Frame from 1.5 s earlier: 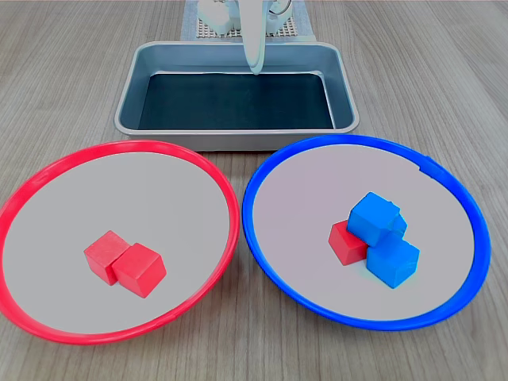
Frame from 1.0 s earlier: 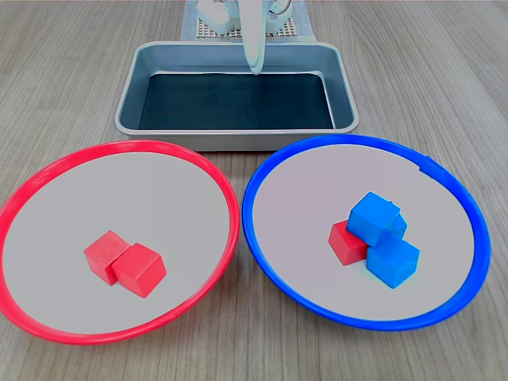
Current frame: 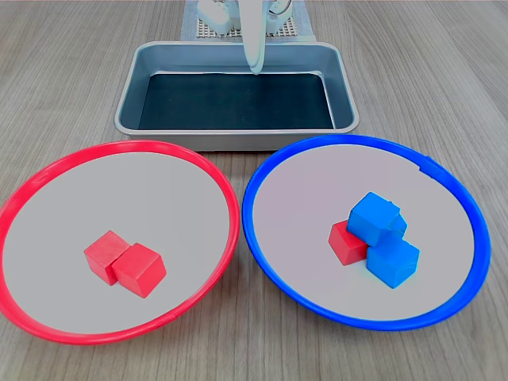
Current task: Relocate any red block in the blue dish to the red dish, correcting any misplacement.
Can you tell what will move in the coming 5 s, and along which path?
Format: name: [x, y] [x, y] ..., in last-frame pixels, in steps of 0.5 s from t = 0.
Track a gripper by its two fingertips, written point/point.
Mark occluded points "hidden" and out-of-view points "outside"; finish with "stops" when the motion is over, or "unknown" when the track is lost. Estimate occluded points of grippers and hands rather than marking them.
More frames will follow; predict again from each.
blue block: [373, 218] [373, 218] [373, 218] [373, 218] [373, 218] [373, 218] [374, 218] [374, 217] [375, 217] [374, 213] [373, 208]
white robot gripper: [253, 67]/[256, 74] [249, 49]/[251, 56] [244, 31]/[246, 38] [230, 94]/[234, 93] [247, 169]/[250, 161] [274, 223]/[276, 208] [296, 249]/[294, 226] [321, 255]/[314, 223] [345, 260]/[333, 220] [351, 260]/[339, 219] [353, 259]/[342, 217]

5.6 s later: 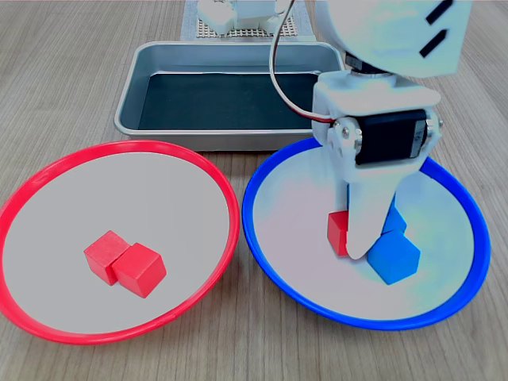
red block: [348, 233] [320, 211] [292, 189] [260, 174] [208, 189] [156, 204] [159, 212] [170, 210] [157, 220] [151, 238] [151, 238]
blue block: [371, 202] [365, 202] [359, 203] [355, 203] stops
white robot gripper: [355, 257]/[344, 216] [325, 235]/[317, 197] [296, 214]/[290, 178] [262, 199]/[259, 166] [212, 215]/[213, 182] [161, 231]/[166, 198] [166, 237]/[168, 204] [179, 233]/[175, 202] [173, 238]/[165, 203] [175, 205]/[161, 173] [180, 136]/[175, 117]

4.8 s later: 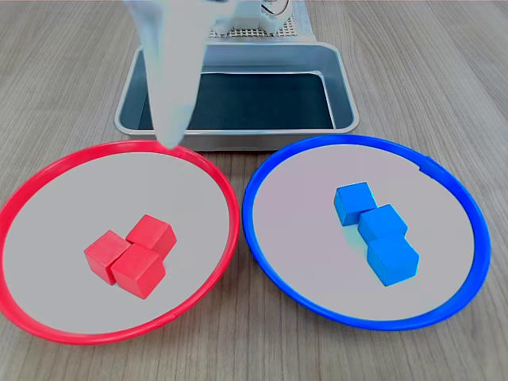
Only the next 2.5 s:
white robot gripper: [169, 147]/[163, 123] [196, 121]/[193, 107] [223, 94]/[223, 91] [249, 68]/[252, 75] stops

